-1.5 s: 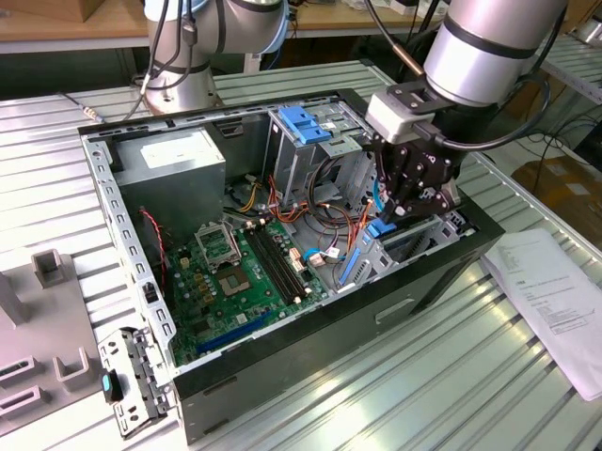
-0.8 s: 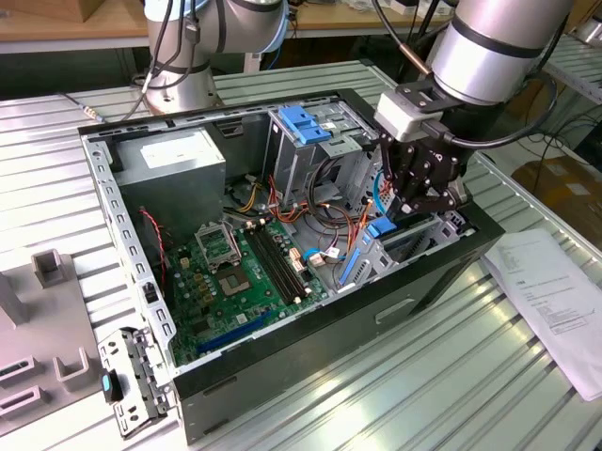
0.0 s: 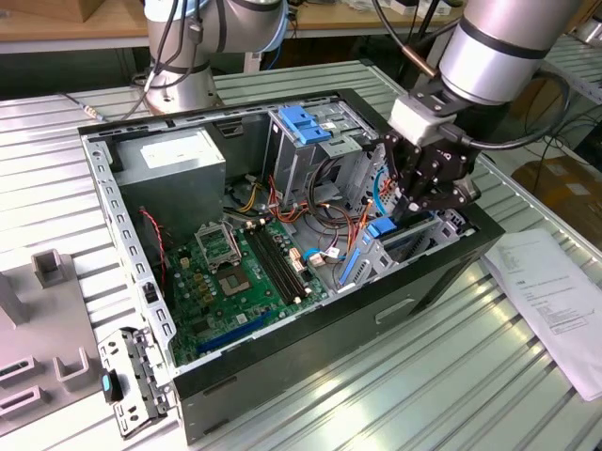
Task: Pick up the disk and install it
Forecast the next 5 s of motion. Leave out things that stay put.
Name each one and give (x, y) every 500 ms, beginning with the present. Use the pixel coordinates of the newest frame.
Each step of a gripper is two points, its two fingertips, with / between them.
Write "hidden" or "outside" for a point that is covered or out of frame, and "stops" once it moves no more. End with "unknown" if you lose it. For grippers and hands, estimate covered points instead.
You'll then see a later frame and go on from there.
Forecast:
gripper: (403, 211)/(404, 211) (408, 205)/(408, 205) (416, 201)/(416, 201) (420, 199)/(420, 199) (426, 194)/(427, 195) (429, 189)/(429, 189) (429, 183)/(430, 183) (432, 179)/(433, 179) (432, 173)/(439, 177) (432, 167)/(447, 175) (430, 166)/(446, 173)

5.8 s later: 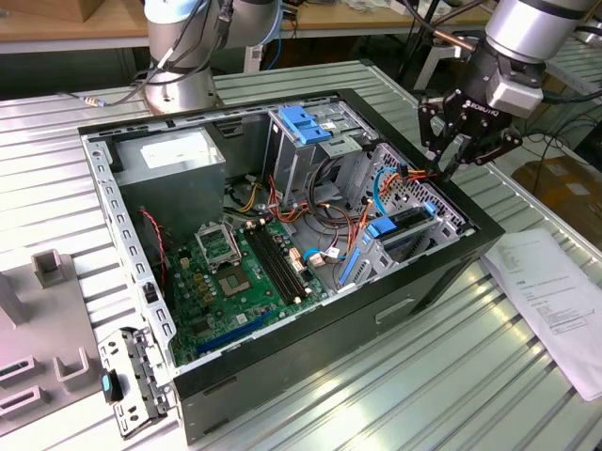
black SATA power connector with coloured wires: (439, 176) (439, 176) (439, 176) (439, 174) (438, 173) (437, 172) (437, 171) (434, 172) (430, 175) (427, 178) (426, 179)
gripper: (429, 169)/(445, 174) (430, 168)/(446, 173) (430, 168)/(446, 172) (431, 167)/(446, 171) (431, 167)/(445, 171) (438, 164)/(443, 165) (438, 164)/(443, 166) (429, 169)/(434, 170) (427, 171)/(432, 173) (426, 174)/(431, 176) (425, 175)/(429, 177)

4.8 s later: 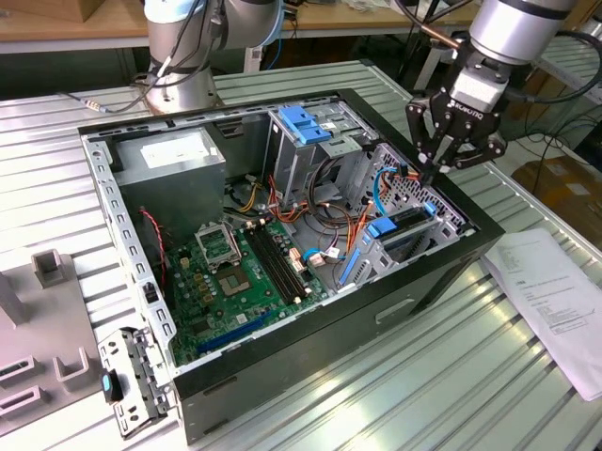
black SATA power connector with coloured wires: (424, 179) (428, 178) (431, 176) (434, 175) (438, 173) (438, 173) (438, 174) (435, 174) (430, 175) (426, 177) (424, 179)
gripper: (425, 175)/(429, 177) (425, 173)/(430, 176) (428, 168)/(432, 171) (433, 167)/(437, 169) (437, 163)/(446, 167) (435, 163)/(448, 170) (434, 165)/(447, 170) (437, 166)/(441, 168) (430, 168)/(435, 170) (424, 171)/(429, 173) (424, 171)/(429, 173)

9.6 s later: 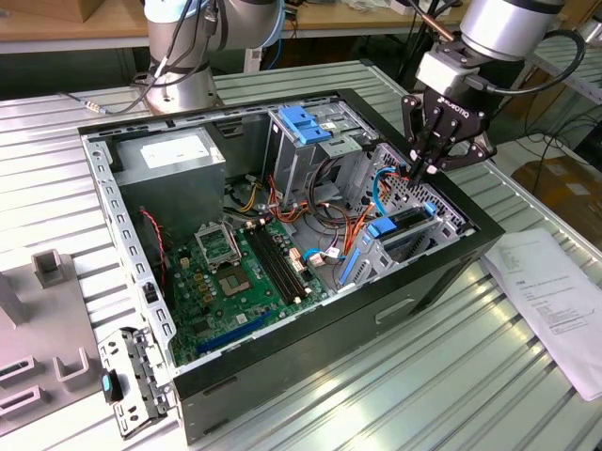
black SATA power connector with coloured wires: (413, 181) (414, 183) (413, 187) (412, 193) (410, 199) (410, 199) (410, 200) (411, 201) (412, 203) stops
gripper: (417, 175)/(421, 178) (417, 175)/(421, 178) (418, 177)/(422, 180) (415, 188)/(419, 191) (414, 191)/(418, 194) (414, 191)/(417, 194) (415, 191)/(418, 194) (417, 194)/(420, 198) (418, 197)/(422, 200) stops

